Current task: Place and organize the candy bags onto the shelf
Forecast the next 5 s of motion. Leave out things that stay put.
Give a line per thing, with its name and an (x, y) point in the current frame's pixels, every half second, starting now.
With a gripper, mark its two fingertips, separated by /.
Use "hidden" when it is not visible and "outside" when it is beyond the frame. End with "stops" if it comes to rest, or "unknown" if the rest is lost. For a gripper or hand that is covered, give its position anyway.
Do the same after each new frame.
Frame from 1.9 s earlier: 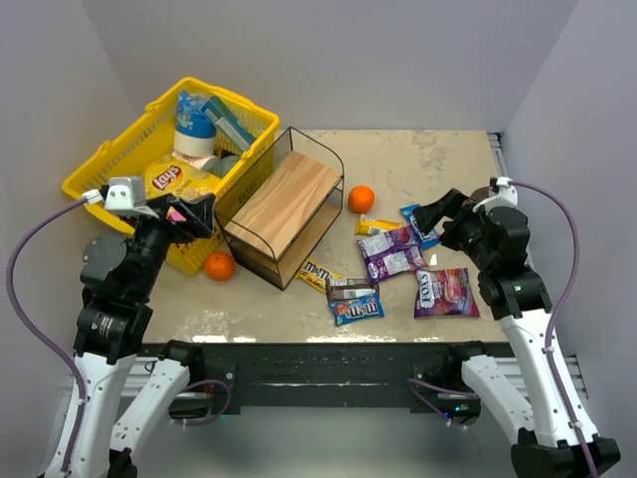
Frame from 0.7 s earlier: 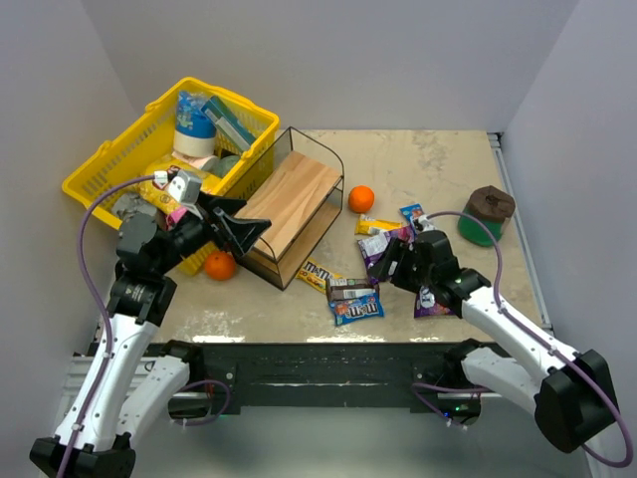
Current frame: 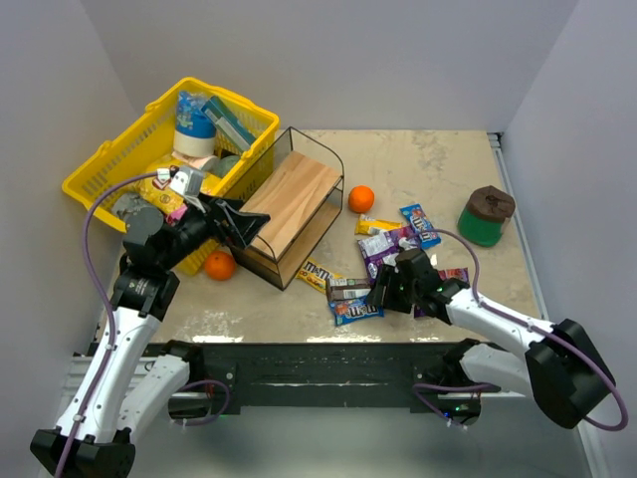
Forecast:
blue M&M's bag: (356, 309) (351, 312) (350, 312) (350, 313) (350, 313) (350, 313) (350, 312) (350, 312) (349, 308) (348, 267) (315, 230)
robot's left gripper: (242, 203)/(267, 215) (240, 202)/(266, 214) (237, 204)/(264, 213) (265, 221)/(285, 239) (316, 273)/(335, 292) (323, 303)/(339, 310) (330, 310)/(337, 313) (331, 312)/(335, 313) (330, 310)/(336, 313) (331, 279)/(349, 293) (270, 226)/(299, 232)
robot's right gripper: (365, 301)/(381, 305) (372, 309)/(372, 309) (364, 286)/(364, 286) (359, 296)/(381, 299) (360, 299)/(382, 302) (365, 301)/(385, 305) (363, 307)/(382, 310) (361, 308)/(374, 309) (362, 310)/(362, 310) (368, 265)/(368, 265) (334, 222)/(334, 222)

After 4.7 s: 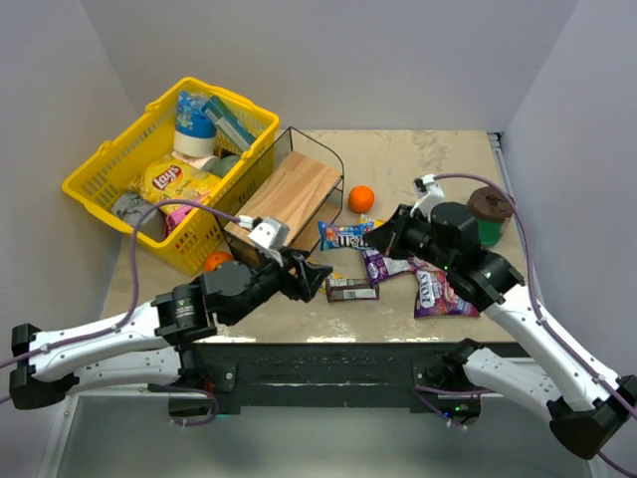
blue M&M's bag: (346, 235) (287, 226) (261, 232) (254, 230) stops
robot's left gripper: (307, 252)/(329, 265) (242, 219)/(273, 220) (224, 222)/(258, 220) (212, 221)/(246, 217) (210, 221)/(248, 217) (229, 221)/(269, 223) (291, 237)/(327, 251) (320, 276)/(346, 288) (331, 285)/(344, 289) (329, 286)/(336, 288) (330, 287)/(335, 288)
robot's right gripper: (364, 236)/(364, 236) (303, 226)/(303, 226) (274, 231)/(274, 231) (266, 235)/(266, 236) (267, 228)/(275, 240) (310, 217)/(331, 236) (346, 254)/(377, 260) (372, 283)/(394, 288) (370, 283)/(390, 288) (366, 284)/(383, 288) (362, 284)/(371, 286)

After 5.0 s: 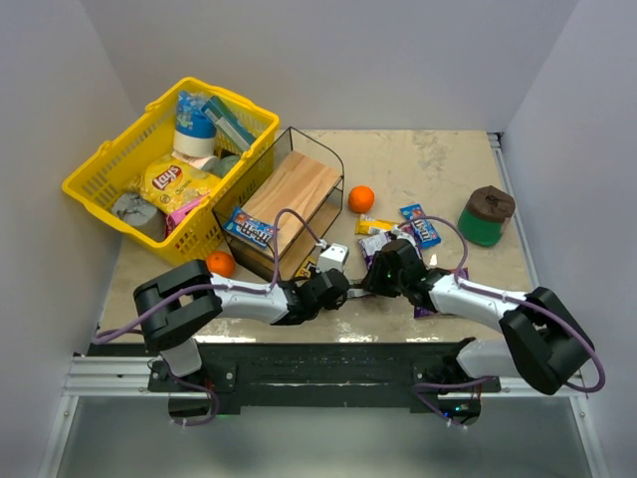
brown candy bag: (352, 289) (355, 286) (356, 271) (352, 226) (315, 207) (300, 192) (280, 202) (273, 207) (268, 216) stops
robot's left gripper: (330, 287)/(335, 288) (320, 290)/(325, 291) (332, 258)/(351, 267) (313, 208)/(346, 224) (252, 201)/(288, 207) (220, 210)/(258, 213) (207, 216)/(245, 216) (202, 216)/(239, 215) (201, 218)/(239, 217) (201, 218)/(239, 217) (206, 236)/(237, 232)
robot's right gripper: (362, 284)/(370, 286) (367, 287)/(368, 287) (378, 259)/(380, 259) (378, 220)/(379, 220) (334, 198)/(335, 198) (318, 187)/(319, 187) (296, 200)/(297, 201) (292, 208)/(293, 209) (281, 219)/(282, 220) (283, 213)/(289, 222) (288, 209)/(297, 221)

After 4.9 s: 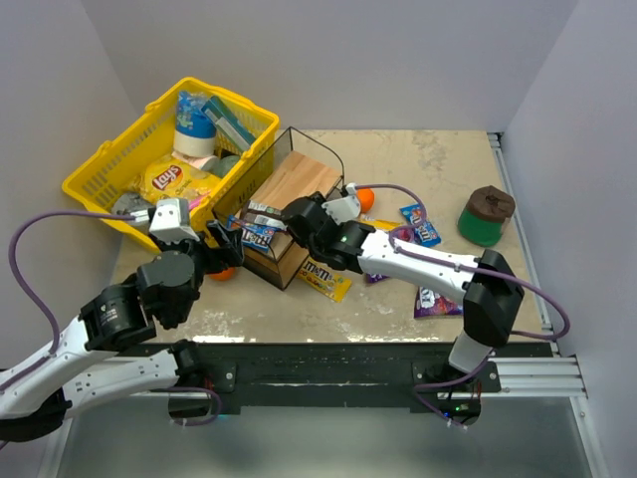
yellow M&M's bag: (323, 279) (323, 279) (323, 279) (323, 279) (323, 279) (323, 279) (323, 279) (319, 278) (321, 279) (336, 261) (342, 219)
robot's left gripper: (204, 232)/(239, 228) (219, 242)/(228, 240) (225, 241)/(228, 240) (230, 236)/(232, 236) (228, 233)/(232, 232) (209, 234)/(233, 229) (250, 224)/(275, 232) (285, 230)/(308, 244) (279, 224)/(304, 236) (245, 220)/(276, 227) (226, 228)/(259, 231)
robot's right gripper: (285, 210)/(293, 221) (302, 203)/(311, 214) (313, 202)/(323, 212) (327, 208)/(337, 218) (330, 225)/(341, 234) (339, 262)/(364, 276) (333, 284)/(356, 292) (325, 279)/(336, 284) (334, 284)/(334, 284) (345, 262)/(345, 262) (361, 211)/(361, 211)

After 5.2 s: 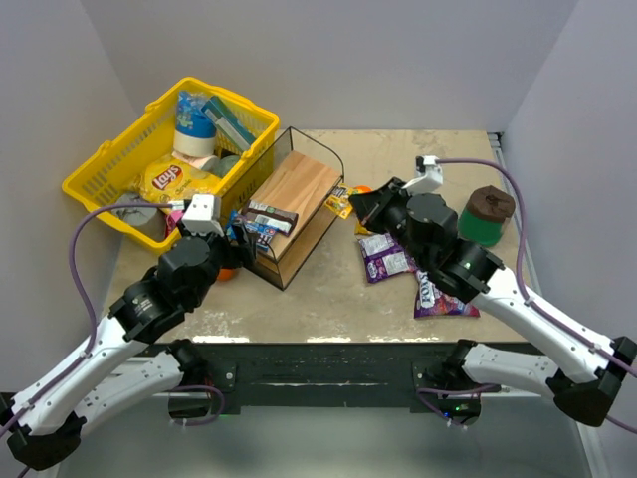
yellow M&M's bag: (341, 200) (307, 182) (297, 183) (293, 189) (287, 195) (284, 201) stops
robot's left gripper: (221, 230)/(254, 232) (212, 231)/(245, 232) stops
robot's right gripper: (352, 196)/(352, 196) (318, 172)/(318, 172) (315, 183)/(315, 183) (313, 192)/(313, 192) (304, 202)/(304, 202) (304, 206)/(305, 207) (306, 198)/(319, 207) (350, 199)/(370, 212) (389, 205)/(412, 216) (422, 231)/(438, 250) (422, 232)/(430, 251)

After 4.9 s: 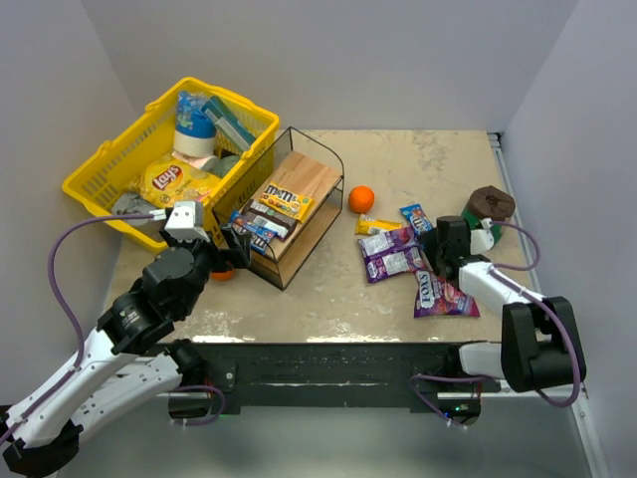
blue M&M's bag: (420, 226) (420, 226) (418, 220) (418, 222) (432, 203) (411, 181) (353, 163) (320, 164) (320, 176) (321, 181) (312, 184)
robot's left gripper: (210, 232)/(248, 232) (210, 232)/(248, 232) (210, 232)/(248, 232) (210, 232)/(248, 232) (210, 232)/(249, 232) (199, 234)/(237, 230) stops
robot's right gripper: (423, 237)/(432, 256) (423, 232)/(429, 247) (425, 235)/(428, 244) (427, 237)/(427, 237) (439, 204)/(439, 204) (419, 180)/(419, 180) (351, 157)/(351, 157) (321, 158)/(321, 158) (329, 169)/(329, 169) (341, 190)/(341, 190) (331, 197)/(331, 197)

